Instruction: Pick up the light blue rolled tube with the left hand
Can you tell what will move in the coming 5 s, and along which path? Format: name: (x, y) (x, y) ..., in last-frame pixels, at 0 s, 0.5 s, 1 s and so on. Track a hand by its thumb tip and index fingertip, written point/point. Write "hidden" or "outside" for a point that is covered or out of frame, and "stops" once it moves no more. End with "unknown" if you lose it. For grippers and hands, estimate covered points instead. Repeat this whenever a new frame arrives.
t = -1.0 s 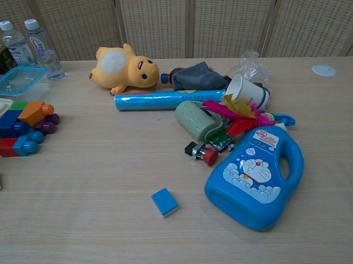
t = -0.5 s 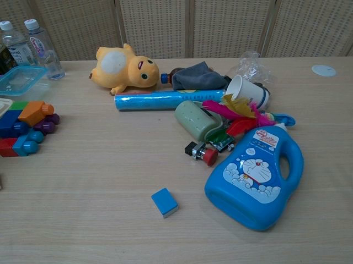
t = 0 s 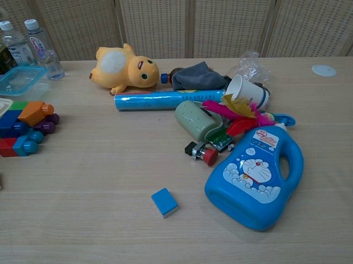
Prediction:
light blue rolled tube: (171, 100) (171, 100) (171, 100) (171, 100) (172, 99) (175, 103) (175, 104) (176, 105) (178, 106) (174, 89) (179, 48)
dark gray cloth: (199, 78) (199, 78) (199, 78) (199, 78) (199, 78) (201, 80) (201, 80) (201, 80) (200, 81) (196, 82) (195, 87)
pink and yellow feather shuttlecock: (239, 111) (239, 111) (239, 111) (239, 111) (239, 111) (246, 113) stops
red plastic piece: (242, 127) (242, 127) (242, 127) (242, 127) (242, 127) (246, 133) stops
green circuit board: (222, 139) (222, 139) (222, 139) (222, 139) (222, 139) (224, 141) (226, 142) stops
left robot hand: outside (82, 92)/(106, 66) (116, 101)/(133, 79) (143, 109)/(155, 91) (141, 112)/(157, 90) (145, 117)/(161, 95) (142, 111)/(157, 87) (145, 120)/(159, 97) (151, 116)/(161, 98) (148, 93)/(157, 78) (146, 53)/(155, 41)

